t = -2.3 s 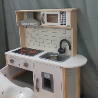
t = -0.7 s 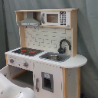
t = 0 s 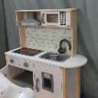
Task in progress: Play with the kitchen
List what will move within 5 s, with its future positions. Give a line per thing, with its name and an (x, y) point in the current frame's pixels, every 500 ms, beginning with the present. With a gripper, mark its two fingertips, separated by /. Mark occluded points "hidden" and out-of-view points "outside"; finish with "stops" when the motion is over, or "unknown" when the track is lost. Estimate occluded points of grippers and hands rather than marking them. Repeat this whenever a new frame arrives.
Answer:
white oven door with window and gray handle: (2, 82) (3, 82) (5, 83) (7, 83) (11, 84) (14, 84) (19, 83) (20, 82) stops
robot gripper: outside outside outside (6, 82)/(4, 87) (11, 81)/(10, 87) (17, 80)/(16, 87) (24, 79)/(23, 87) (26, 77)/(25, 86) (21, 75)/(19, 84) (16, 73)/(15, 82) (15, 72)/(14, 81)

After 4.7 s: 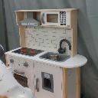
robot gripper: (15, 72)/(14, 82) (14, 71)/(13, 81) (13, 71)/(12, 80) (12, 71)/(11, 80) (12, 70)/(12, 79) (14, 69)/(13, 78) (15, 68)/(15, 77) (17, 66)/(16, 76) (18, 66)/(18, 75) (19, 65)/(19, 74) (20, 64)/(21, 73)

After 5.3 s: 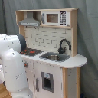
robot gripper: (21, 64)/(21, 73) (22, 63)/(23, 72) (22, 62)/(24, 71) (23, 62)/(27, 70) (24, 61)/(29, 70) (25, 61)/(28, 69) (25, 62)/(28, 67) (25, 62)/(28, 66) (25, 62)/(28, 66) (24, 63)/(28, 65) (24, 63)/(28, 65)

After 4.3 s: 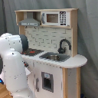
robot gripper: (24, 63)/(28, 66) (24, 63)/(28, 65) (24, 64)/(28, 65) (24, 65)/(28, 64) (23, 65)/(29, 64) (22, 67)/(30, 67) (19, 65)/(27, 68) (17, 64)/(23, 69) (15, 63)/(20, 70) (14, 63)/(17, 70) (12, 63)/(15, 71)

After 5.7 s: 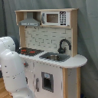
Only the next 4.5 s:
robot gripper: (9, 62)/(12, 70) (8, 61)/(11, 69) (8, 60)/(11, 68) (9, 59)/(11, 67) (9, 58)/(12, 66) (10, 57)/(13, 65) (10, 57)/(14, 65) (10, 58)/(14, 64) (10, 58)/(14, 63) (11, 59)/(14, 62)

